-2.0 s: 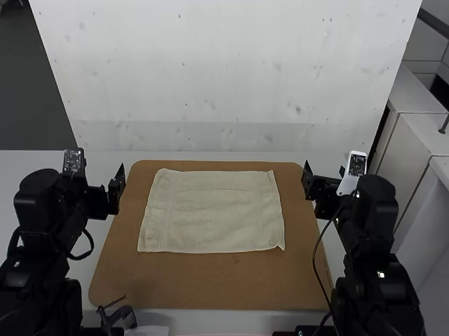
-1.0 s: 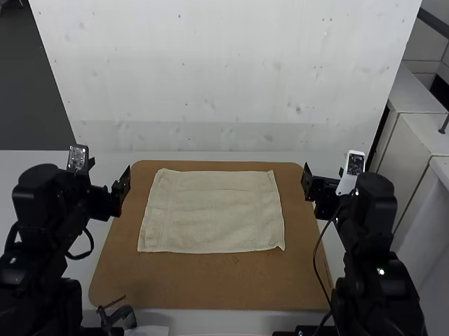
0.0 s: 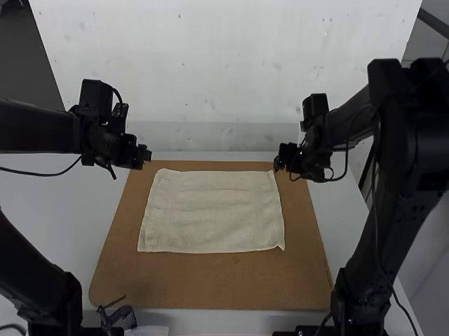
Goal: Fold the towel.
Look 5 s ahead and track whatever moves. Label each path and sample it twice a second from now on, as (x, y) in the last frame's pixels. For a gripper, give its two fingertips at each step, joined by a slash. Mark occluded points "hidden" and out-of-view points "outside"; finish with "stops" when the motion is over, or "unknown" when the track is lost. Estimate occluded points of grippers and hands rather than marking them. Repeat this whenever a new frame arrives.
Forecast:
cream towel: (212, 211) (212, 211) (212, 211) (212, 211) (212, 211) (212, 211) (213, 203) (214, 193) (215, 185) (215, 195) (215, 206)
left gripper: (151, 157)/(124, 155) (151, 162)/(126, 159) (150, 167)/(128, 164) (152, 171)/(135, 168) (156, 175)/(146, 173) (160, 178)/(156, 177) (161, 164)/(158, 164) (161, 150)/(158, 149) (158, 145)/(156, 144) (153, 168)/(151, 167) (151, 195)/(148, 194)
right gripper: (275, 171)/(298, 173) (271, 174)/(286, 175) (267, 177)/(274, 178) (266, 178)/(269, 178) (266, 178)/(269, 178) (266, 178)/(269, 178) (266, 169)/(269, 169) (267, 160)/(270, 160) (270, 155)/(273, 155) (275, 174)/(278, 174) (279, 192)/(282, 192)

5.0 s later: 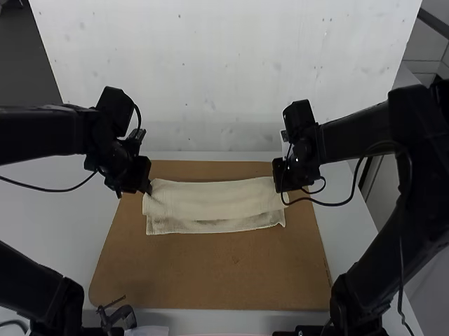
cream towel: (215, 206) (215, 207) (215, 215) (215, 215) (215, 215) (215, 215) (248, 212) (256, 209) (256, 207) (255, 205) (253, 204)
left gripper: (151, 195)/(148, 194) (151, 194)/(148, 193) (154, 208)/(152, 207) (155, 196)/(142, 194) (152, 170)/(124, 166) (148, 173)/(120, 168) (148, 176)/(120, 171) (148, 175)/(120, 169) (148, 172)/(120, 167) (148, 169)/(119, 164) (148, 167)/(120, 162)
right gripper: (279, 192)/(282, 192) (280, 196)/(283, 196) (278, 209)/(281, 209) (274, 206)/(287, 206) (271, 207)/(294, 207) (274, 209)/(282, 208) (307, 208)/(312, 207) (298, 203)/(303, 202) (277, 197)/(281, 196) (255, 191)/(260, 190) (234, 193)/(247, 191)

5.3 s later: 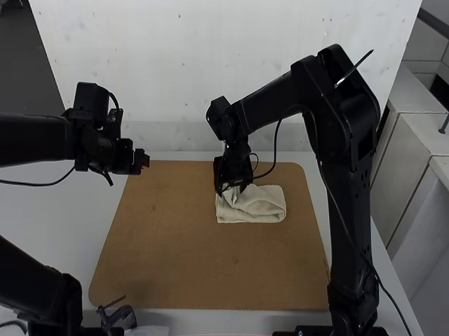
left gripper: (149, 166)/(120, 161) (150, 167)/(121, 162) (150, 167)/(121, 162) (150, 167)/(121, 162) (150, 166)/(121, 162) (149, 166)/(120, 161) (149, 166)/(120, 161) (148, 164)/(119, 159) (145, 152)/(115, 147) (141, 134)/(107, 128) (130, 120)/(91, 114)
right gripper: (222, 196)/(241, 192) (228, 190)/(241, 190) (221, 192)/(237, 191) (219, 194)/(236, 192) (230, 193)/(240, 194) (219, 207)/(224, 206) (215, 197)/(234, 194) (224, 182)/(254, 179) (280, 154)/(310, 158) (308, 150)/(342, 155) (324, 140)/(362, 148)

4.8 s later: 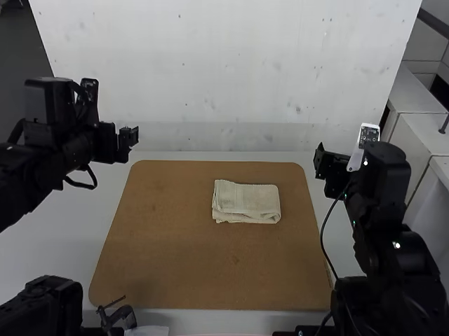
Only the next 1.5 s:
left gripper: (138, 127)/(101, 120) (119, 109)/(77, 105) (95, 114)/(48, 112) (111, 153)/(69, 148)
right gripper: (321, 142)/(358, 148) (328, 138)/(368, 147) (324, 145)/(364, 153) (318, 157)/(357, 162)

